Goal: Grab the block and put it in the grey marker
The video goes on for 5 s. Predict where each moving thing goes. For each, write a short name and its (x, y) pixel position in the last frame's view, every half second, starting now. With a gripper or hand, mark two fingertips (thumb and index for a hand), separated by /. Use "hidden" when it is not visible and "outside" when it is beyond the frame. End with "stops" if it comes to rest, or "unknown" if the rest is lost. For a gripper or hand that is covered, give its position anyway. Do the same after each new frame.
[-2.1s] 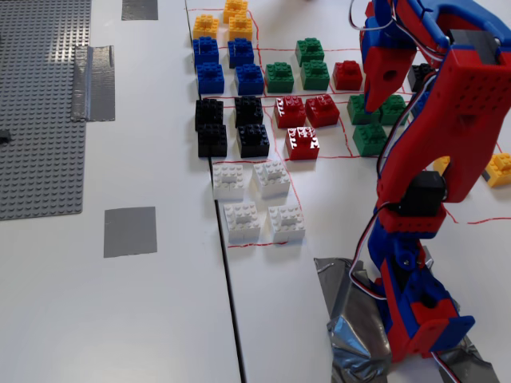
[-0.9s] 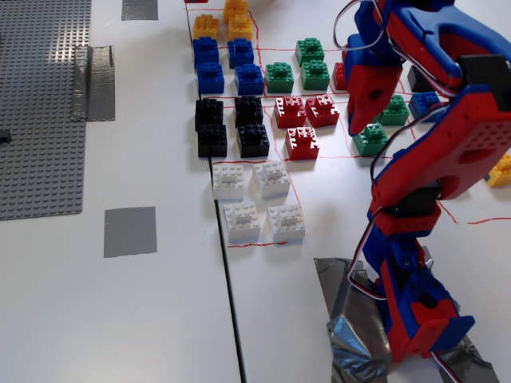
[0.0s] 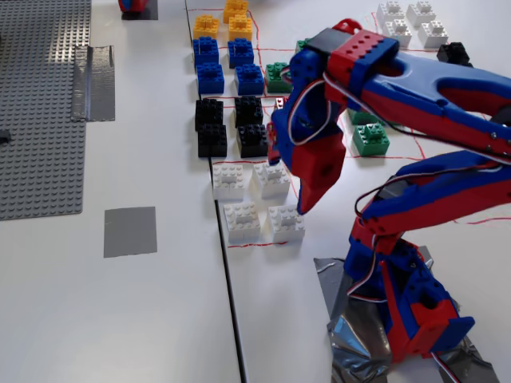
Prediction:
white block: (286, 223) (286, 223) (286, 223) (286, 223) (286, 223) (286, 223) (285, 220) (283, 215) (279, 205) (257, 179) (213, 184)
red and blue gripper: (273, 164)/(300, 214) (271, 173)/(304, 223) (284, 181)/(313, 224) (287, 181)/(318, 230) (285, 195)/(316, 243) (278, 204)/(307, 248) (274, 203)/(300, 242) (273, 199)/(298, 234) (270, 189)/(292, 221) (246, 165)/(271, 196) (199, 173)/(232, 200)
second red and blue gripper: (125, 10)/(144, 6) (119, 14)/(139, 11) (122, 13)/(141, 11) outside outside (302, 10)/(290, 1) (324, 13)/(304, 1) (329, 14)/(304, 1) (334, 14)/(304, 1) stops

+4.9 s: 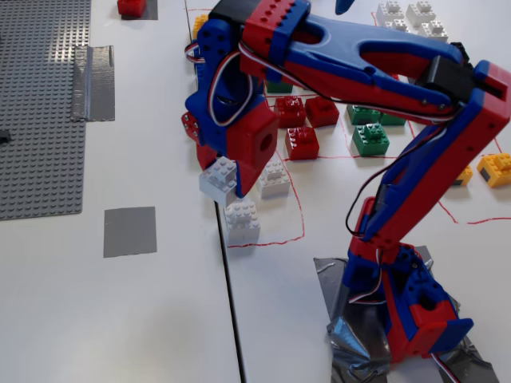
white block: (220, 180) (183, 200) (156, 209) (146, 216) (141, 222) (132, 228) stops
white block: (390, 14) (390, 14) (390, 14) (390, 14) (390, 14) (390, 14) (409, 7) hidden hidden hidden hidden
red and blue gripper: (207, 168)/(240, 197) (167, 193)/(204, 211) (137, 206)/(177, 218) (128, 214)/(167, 224) (118, 219)/(161, 229) (97, 222)/(150, 235) (83, 216)/(140, 231) (90, 200)/(126, 210) (143, 149)/(150, 154) (213, 83)/(219, 89) (297, 52)/(301, 58)
second red and blue gripper: (338, 14)/(305, 1) (335, 23)/(305, 1) (335, 28)/(305, 1) (339, 25)/(306, 1) stops
human hand: outside outside outside outside outside (442, 17)/(376, 12) (457, 14)/(411, 15) (491, 34)/(466, 30) (486, 46)/(462, 37) outside outside

